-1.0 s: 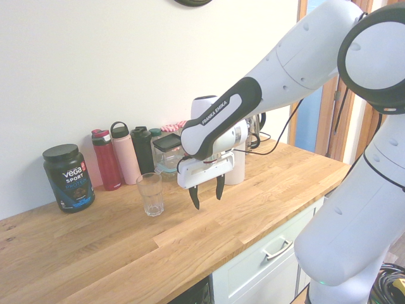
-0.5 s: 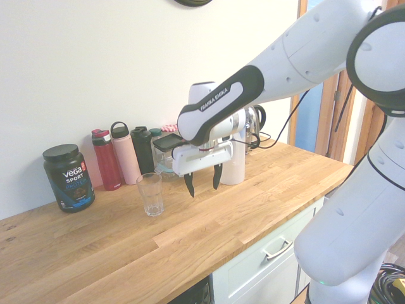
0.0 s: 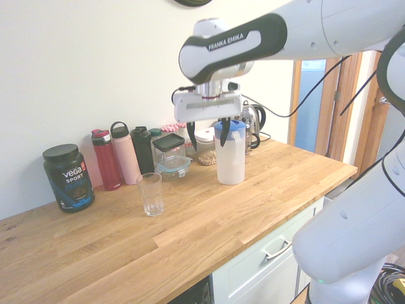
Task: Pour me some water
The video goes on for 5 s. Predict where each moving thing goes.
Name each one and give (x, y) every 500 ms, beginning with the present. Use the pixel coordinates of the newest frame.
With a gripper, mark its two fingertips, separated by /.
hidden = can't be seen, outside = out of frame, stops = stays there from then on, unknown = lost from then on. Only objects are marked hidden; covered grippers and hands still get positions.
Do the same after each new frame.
plastic pitcher with blue lid: (230, 153) (230, 153) (230, 153) (230, 153) (230, 153) (230, 153) (230, 153) (229, 153) (229, 151) (228, 145) (216, 149)
Franka two-finger gripper: (196, 151)/(222, 146) (229, 126)/(255, 123) (232, 144)/(254, 141) (231, 147)/(251, 144) (231, 150)/(248, 148) (230, 153)/(245, 151) (231, 152)/(244, 150) (232, 151)/(243, 149) (234, 148)/(242, 146) (235, 141)/(242, 138) (229, 142)/(235, 139)

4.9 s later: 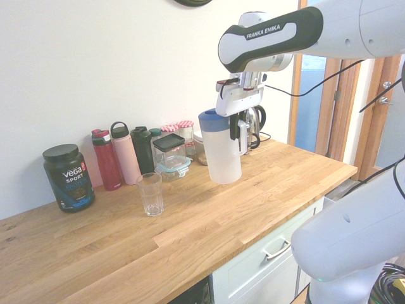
plastic pitcher with blue lid: (221, 146) (202, 157) (192, 161) (190, 161) (190, 162) (189, 163) (188, 162) (193, 159) (215, 154) (230, 150) (230, 142)
Franka two-finger gripper: (233, 140)/(240, 137) (219, 147)/(222, 143) (207, 149)/(211, 145) (201, 148)/(204, 144) (198, 148)/(201, 144) (195, 149)/(199, 145) (193, 149)/(197, 145) (200, 146)/(204, 142) (223, 143)/(229, 140) (238, 141)/(244, 138) (236, 138)/(243, 135)

